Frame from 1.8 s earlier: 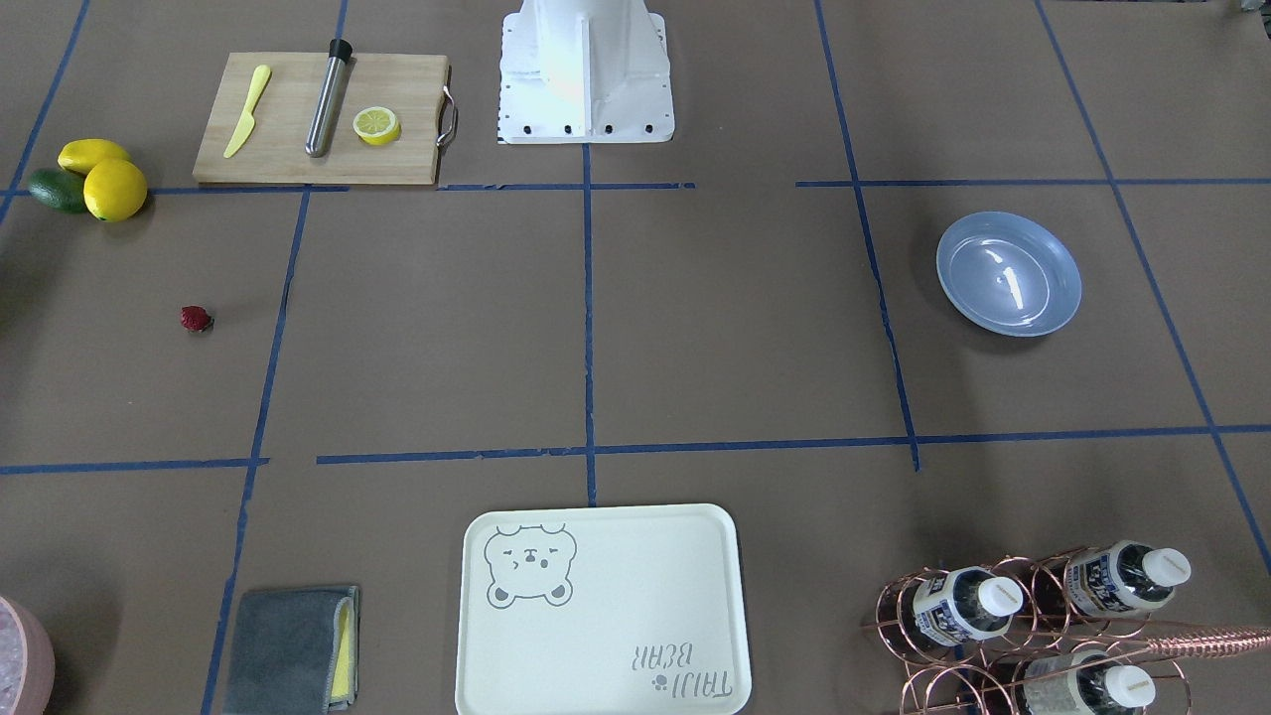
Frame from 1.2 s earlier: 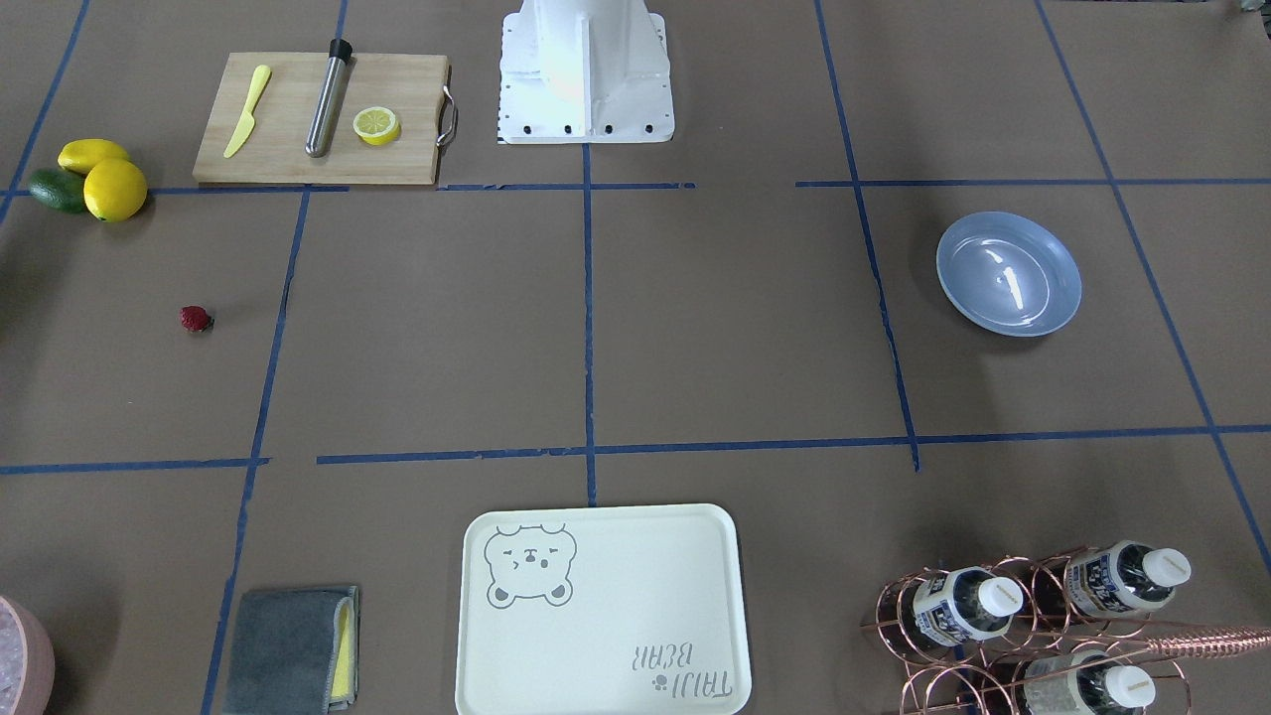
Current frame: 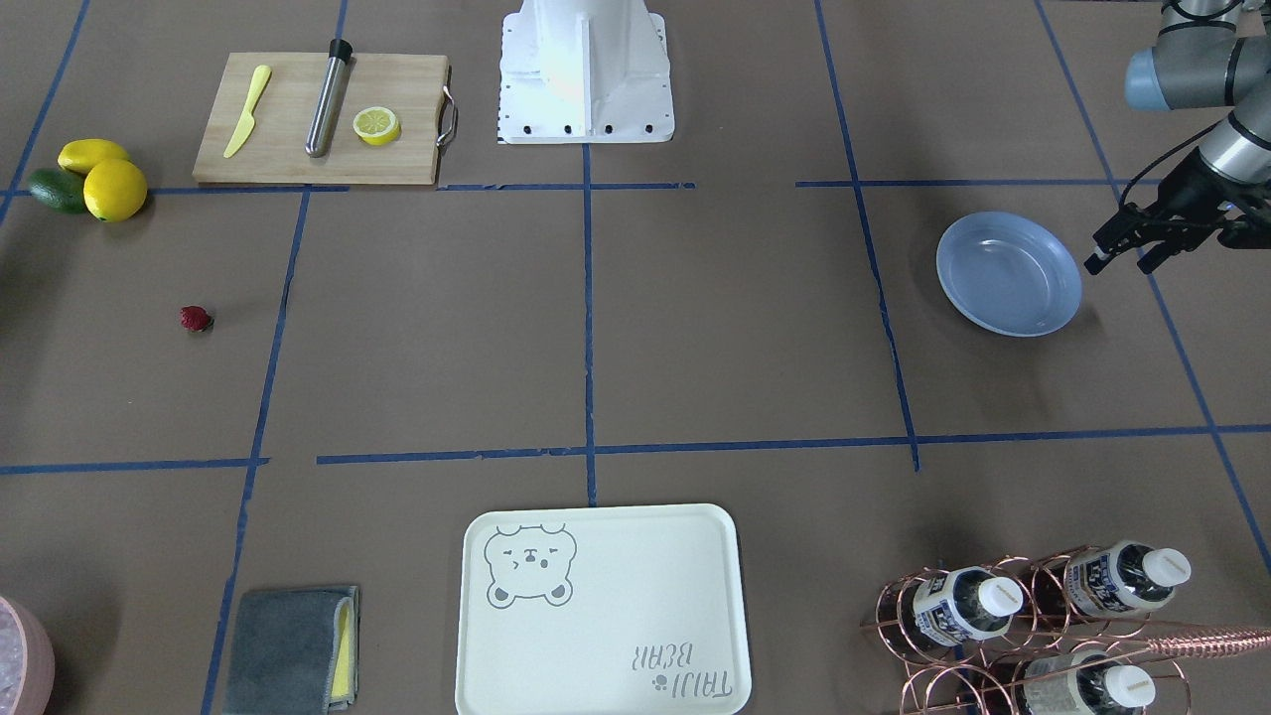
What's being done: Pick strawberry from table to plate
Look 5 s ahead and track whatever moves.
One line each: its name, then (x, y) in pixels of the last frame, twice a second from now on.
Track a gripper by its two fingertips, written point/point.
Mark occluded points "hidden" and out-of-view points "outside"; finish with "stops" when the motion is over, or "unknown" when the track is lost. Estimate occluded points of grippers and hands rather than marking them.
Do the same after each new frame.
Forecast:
light blue plate: (1009, 274) (1009, 274) (1009, 274) (1010, 265) (1012, 248) (1014, 232) (933, 265) (827, 301) (716, 304) (605, 307) (592, 312)
robot's left gripper: (1141, 270)/(1090, 270) (1117, 276)/(1068, 277) (1096, 278)/(1054, 278) (1072, 280)/(1055, 280) (1067, 271)/(1061, 270) (1077, 237)/(1074, 236) (1040, 268)/(1038, 268) (869, 304)/(866, 304) (716, 312)/(713, 312) (657, 293)/(655, 294) (654, 293)/(651, 293)
robot's right gripper: outside outside outside outside outside outside outside outside outside (92, 287)/(14, 284) (143, 289)/(69, 287)

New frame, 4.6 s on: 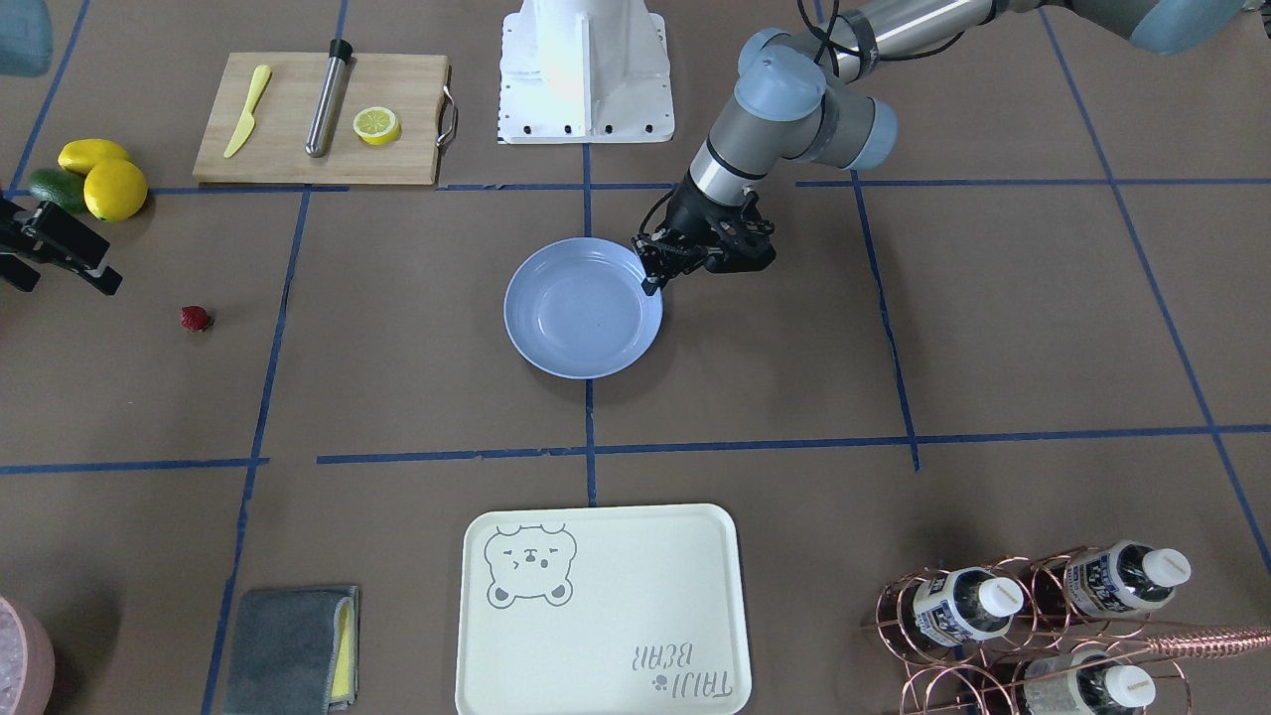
small red strawberry: (195, 318) (195, 318) (195, 318) (195, 318) (195, 318) (195, 318) (195, 318) (210, 311) (238, 299) (321, 295) (480, 303)
robot's left gripper: (652, 291)/(649, 291) (657, 295)/(654, 295) (679, 298)/(655, 297) (711, 281)/(653, 281) (739, 277)/(677, 277) (759, 289)/(696, 291) (759, 291)/(696, 293) (759, 292)/(696, 295) (770, 296)/(707, 299) (851, 311)/(782, 314) (1002, 320)/(926, 320)
robot's right gripper: (110, 288)/(33, 285) (145, 289)/(71, 287) (152, 286)/(79, 284) (172, 283)/(98, 281) (194, 303)/(124, 304) (227, 318)/(162, 321) (228, 320)/(171, 323) (212, 323)/(188, 324) (226, 307)/(201, 310) (353, 286)/(326, 288) (538, 287)/(512, 288)

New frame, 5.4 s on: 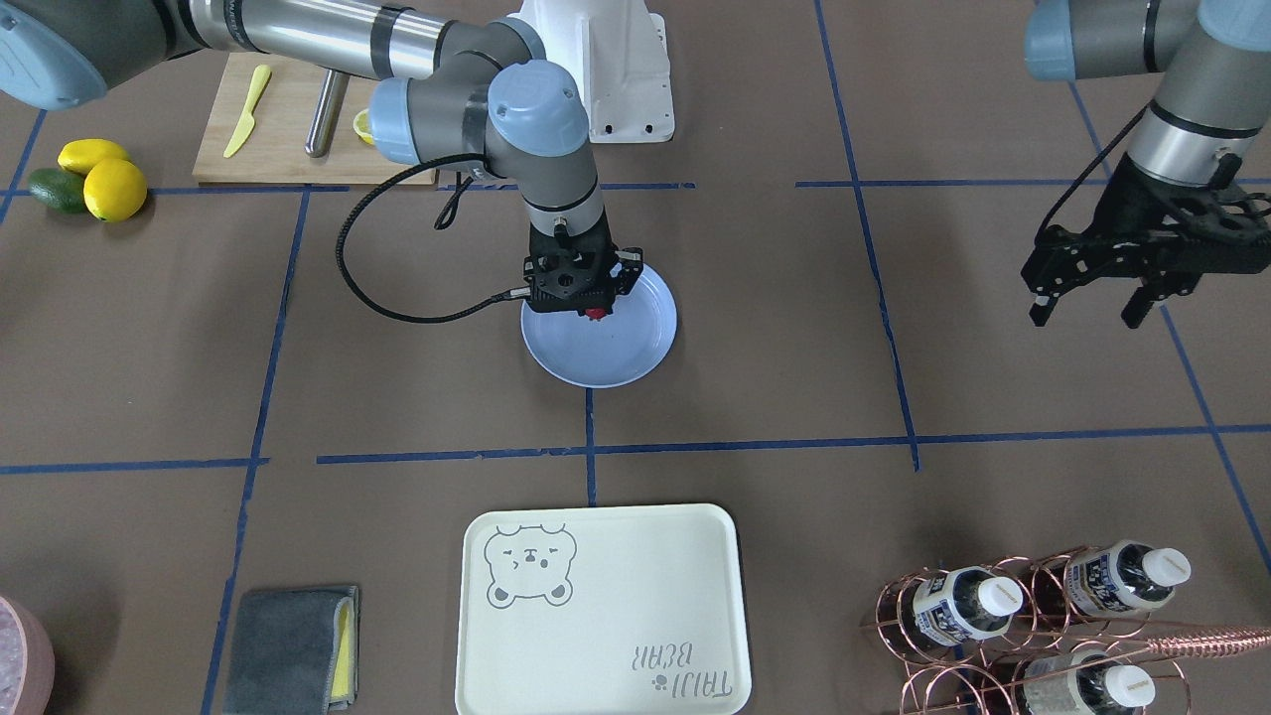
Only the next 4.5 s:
robot's left gripper: (1124, 324)/(1038, 322) (1226, 327)/(1132, 320) (1260, 320)/(1165, 313) outside/(1223, 300) outside outside outside stops
robot's right gripper: (608, 314)/(584, 315) (619, 321)/(595, 323) (633, 325)/(573, 328) (518, 303)/(434, 306) (172, 317)/(70, 334) outside outside outside stops

